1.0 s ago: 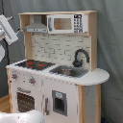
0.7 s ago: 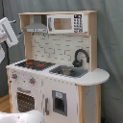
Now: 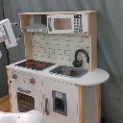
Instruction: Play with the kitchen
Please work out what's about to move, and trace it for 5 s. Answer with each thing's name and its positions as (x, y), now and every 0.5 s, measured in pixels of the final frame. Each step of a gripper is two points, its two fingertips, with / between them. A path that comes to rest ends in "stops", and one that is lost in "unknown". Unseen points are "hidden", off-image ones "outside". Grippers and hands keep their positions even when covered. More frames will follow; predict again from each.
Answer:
gripper: (18, 23)/(22, 34) (21, 26)/(23, 32) (25, 29)/(25, 29) (32, 27)/(32, 27) (41, 24)/(41, 24) (51, 24)/(51, 24) (54, 24)/(54, 24) (53, 25)/(53, 25) (53, 28)/(53, 28) (55, 29)/(55, 29) (57, 29)/(57, 29)

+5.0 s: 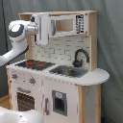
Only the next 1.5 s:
gripper: (57, 29)/(57, 29) (58, 31)/(58, 31) (53, 29)/(53, 29) (51, 21)/(52, 35)

